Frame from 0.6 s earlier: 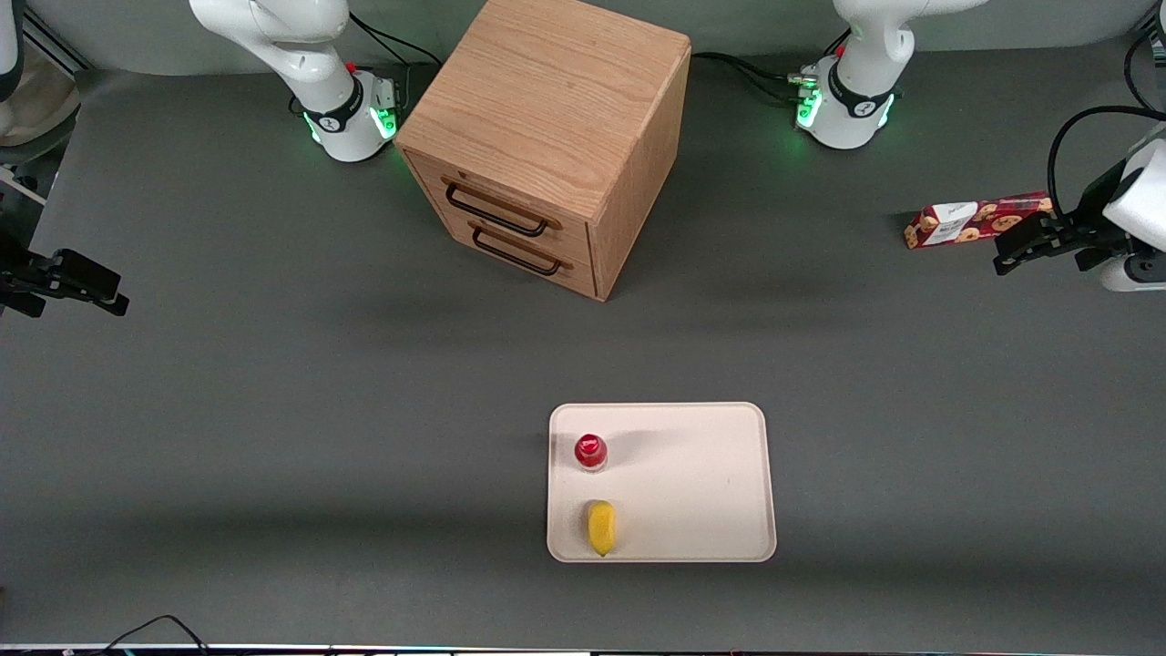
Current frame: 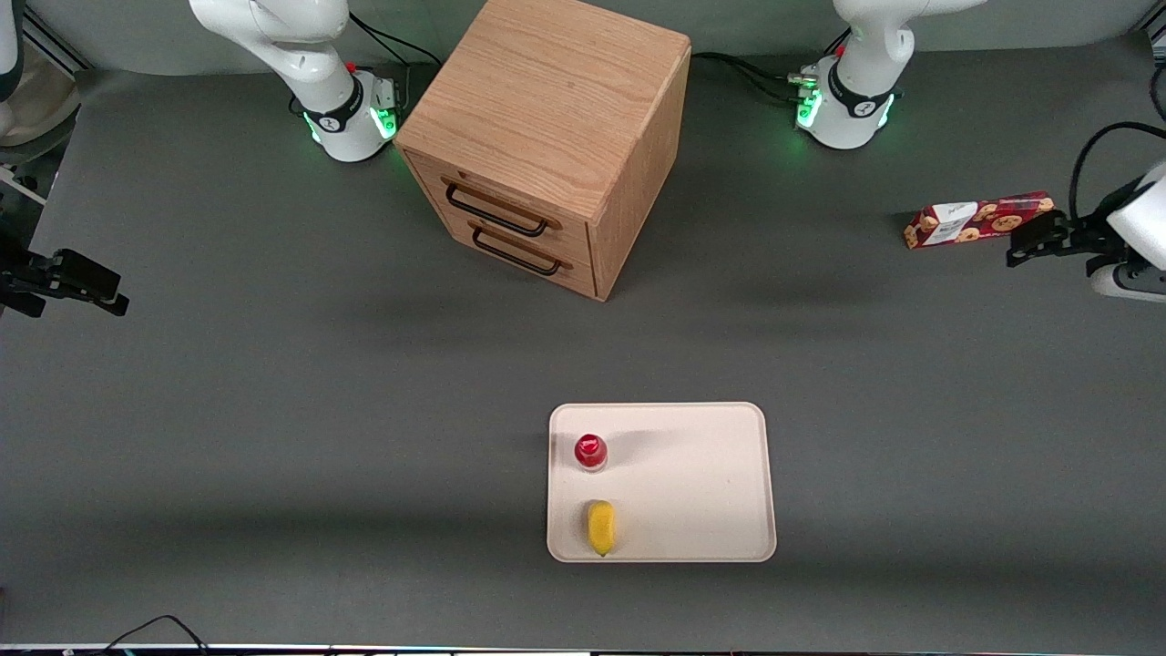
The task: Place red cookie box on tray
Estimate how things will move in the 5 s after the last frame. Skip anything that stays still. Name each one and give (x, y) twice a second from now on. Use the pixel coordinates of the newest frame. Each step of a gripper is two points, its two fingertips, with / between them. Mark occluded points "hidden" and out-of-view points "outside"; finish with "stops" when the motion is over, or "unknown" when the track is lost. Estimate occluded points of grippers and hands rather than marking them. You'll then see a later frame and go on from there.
red cookie box: (980, 220) (980, 220) (980, 220) (980, 220) (980, 220) (979, 222) (974, 230) (985, 258) (951, 314) (880, 376) (815, 423)
gripper: (1010, 261)/(1084, 270) (1070, 212)/(1121, 253) (1051, 163)/(1081, 209) (1004, 174)/(1030, 215) (984, 193)/(1011, 232) (980, 205)/(998, 231) (988, 220)/(989, 221) (1016, 234)/(1017, 236) (999, 303)/(1002, 304) (895, 376)/(898, 376) (794, 419)/(796, 419)

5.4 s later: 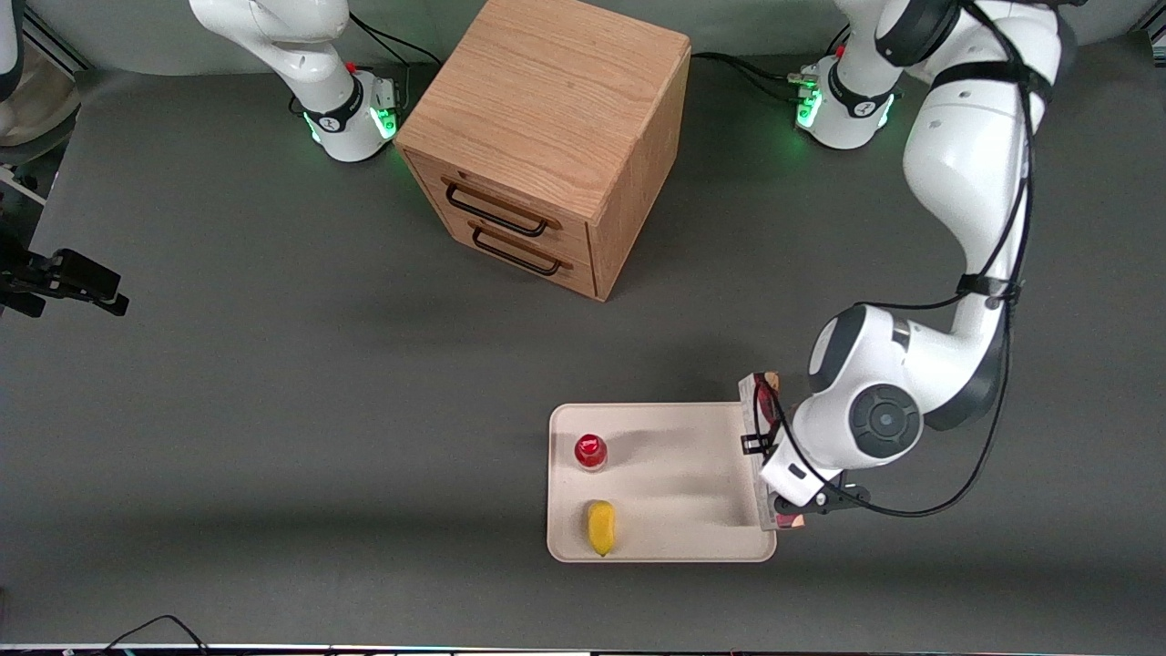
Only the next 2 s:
red cookie box: (771, 452) (762, 475) stops
gripper: (765, 447)/(767, 446) (754, 471)/(759, 470) (760, 465)/(808, 457) (897, 425)/(971, 417) (990, 358)/(1068, 355)

